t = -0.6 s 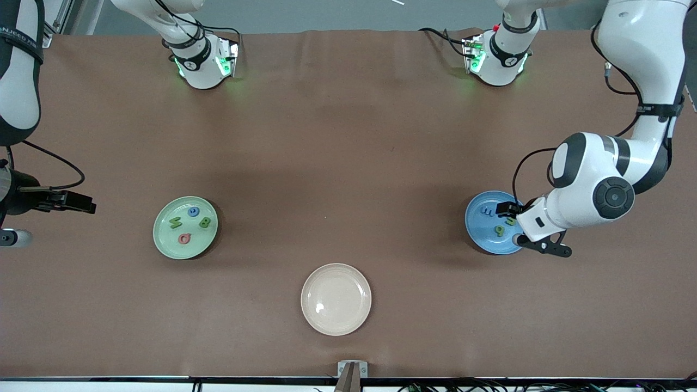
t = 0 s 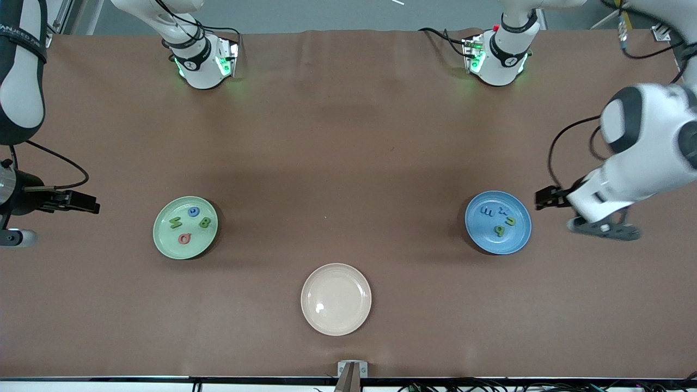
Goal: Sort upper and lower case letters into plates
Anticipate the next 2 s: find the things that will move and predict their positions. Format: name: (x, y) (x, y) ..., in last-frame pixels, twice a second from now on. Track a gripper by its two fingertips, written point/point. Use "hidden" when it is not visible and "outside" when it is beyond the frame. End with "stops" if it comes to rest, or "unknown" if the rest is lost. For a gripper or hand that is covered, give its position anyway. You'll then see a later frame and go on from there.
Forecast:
robot's left gripper: (538, 207)/(574, 213) (578, 180)/(620, 180) (597, 141)/(642, 142) (609, 129)/(656, 129) (609, 134)/(655, 134)
robot's right gripper: (57, 209)/(98, 210) (64, 208)/(104, 208) (60, 173)/(100, 173) (56, 147)/(96, 147) (51, 143)/(92, 143)

